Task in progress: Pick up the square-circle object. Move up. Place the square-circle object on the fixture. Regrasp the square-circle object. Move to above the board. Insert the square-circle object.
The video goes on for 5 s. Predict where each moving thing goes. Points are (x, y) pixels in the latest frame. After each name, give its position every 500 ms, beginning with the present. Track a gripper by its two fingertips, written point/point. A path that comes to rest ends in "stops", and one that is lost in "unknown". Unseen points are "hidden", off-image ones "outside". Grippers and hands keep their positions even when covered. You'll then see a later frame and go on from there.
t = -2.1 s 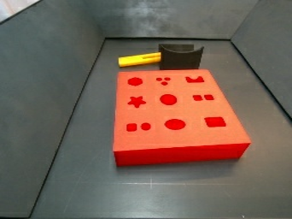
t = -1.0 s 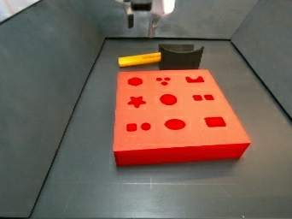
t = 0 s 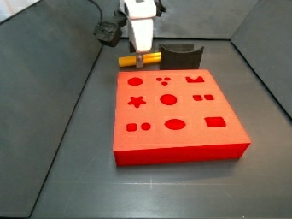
yellow two-pronged square-circle peg: (140, 59) (140, 59) (141, 59) (139, 60) (138, 58) (139, 44) (139, 30) (138, 9) (139, 0) (149, 1) (163, 2)
gripper: (141, 66)/(134, 54) (137, 70)/(131, 58) (136, 67)/(133, 61) (134, 68)/(131, 62) (133, 66)/(130, 61) (131, 53)/(129, 48) (131, 37)/(129, 33) (130, 15)/(127, 11) (138, 7)/(132, 3) (156, 6)/(145, 4) (175, 6)/(160, 5)

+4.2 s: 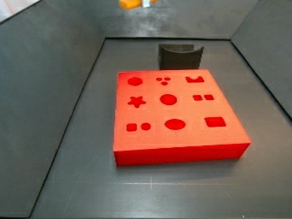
yellow two-pronged square-circle peg: (141, 0) (154, 1) (168, 3) (181, 4) (186, 5) (185, 6) (184, 9) (183, 20) (181, 38) (180, 52) (180, 52)
gripper: (145, 6)/(137, 3) (164, 6)/(151, 5) (180, 6)/(165, 6) (192, 9)/(177, 11) (196, 9)/(181, 11) (196, 9)/(181, 9) (196, 9)/(181, 8) (194, 18)/(179, 17) (191, 39)/(177, 39) (199, 45)/(169, 44) (205, 21)/(172, 21)

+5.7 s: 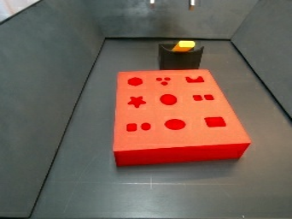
gripper: (192, 9)/(158, 8) (171, 8)/(137, 7) (158, 38)/(126, 34) (155, 50)/(129, 41) (152, 53)/(134, 38) (149, 54)/(140, 35) (146, 55)/(145, 32) (152, 54)/(152, 31) (165, 55)/(165, 31) (174, 55)/(173, 31) (182, 55)/(181, 31)

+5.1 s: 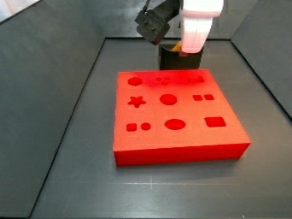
yellow two-pronged square-circle peg: (180, 52) (180, 52) (180, 52) (187, 27) (192, 15) (197, 2) hidden hidden hidden hidden hidden
gripper: (184, 55)/(182, 31) (187, 55)/(186, 31) (187, 55)/(186, 31) (191, 26)/(190, 15) (199, 1)/outside outside outside outside outside outside outside

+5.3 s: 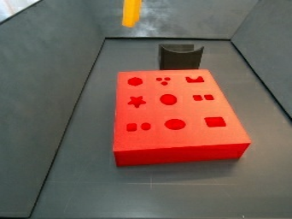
yellow two-pronged square-circle peg: (131, 0) (137, 0) (140, 5) (141, 19) (141, 46) (140, 66) (139, 73) (138, 81) (138, 83) (137, 85) (138, 92)
gripper: outside outside outside outside (150, 21)/(137, 14) (150, 72)/(144, 59) (144, 77)/(143, 63) (142, 78)/(140, 64) (141, 77)/(143, 64) (142, 79)/(142, 65) (142, 87)/(140, 73)

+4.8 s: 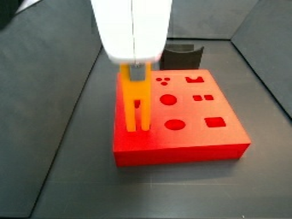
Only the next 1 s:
yellow two-pronged square-circle peg: (136, 88) (140, 98) (148, 111)
red board with shaped holes: (176, 117) (177, 117) (182, 115)
gripper: (140, 83)/(139, 69) (145, 96)/(144, 81) (152, 108)/(151, 93)

